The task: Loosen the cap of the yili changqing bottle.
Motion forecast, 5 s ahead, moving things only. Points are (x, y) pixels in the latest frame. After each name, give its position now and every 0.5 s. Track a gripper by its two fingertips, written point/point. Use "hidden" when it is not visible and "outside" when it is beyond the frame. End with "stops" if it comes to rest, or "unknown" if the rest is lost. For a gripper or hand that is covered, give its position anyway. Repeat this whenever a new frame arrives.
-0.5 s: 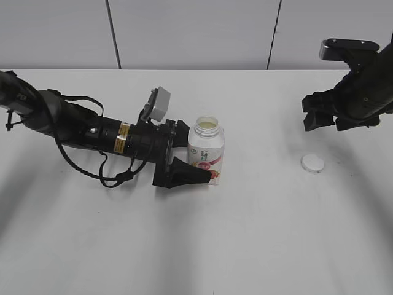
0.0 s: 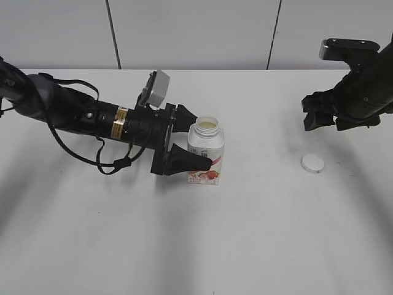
robot's left gripper: (214, 137)/(212, 163) (215, 108)/(212, 135) (171, 42)/(175, 66) (59, 6)/(87, 22) (46, 50)/(77, 54) (23, 74)/(57, 76) (16, 77)/(53, 77) outside/(9, 110) outside outside outside
robot's right gripper: (307, 128)/(335, 127) (307, 129)/(335, 128) (313, 117)/(342, 116) (317, 117)/(346, 116) (320, 127)/(349, 126) (322, 134)/(351, 133) (329, 143)/(360, 142) (358, 144)/(389, 142) outside outside outside

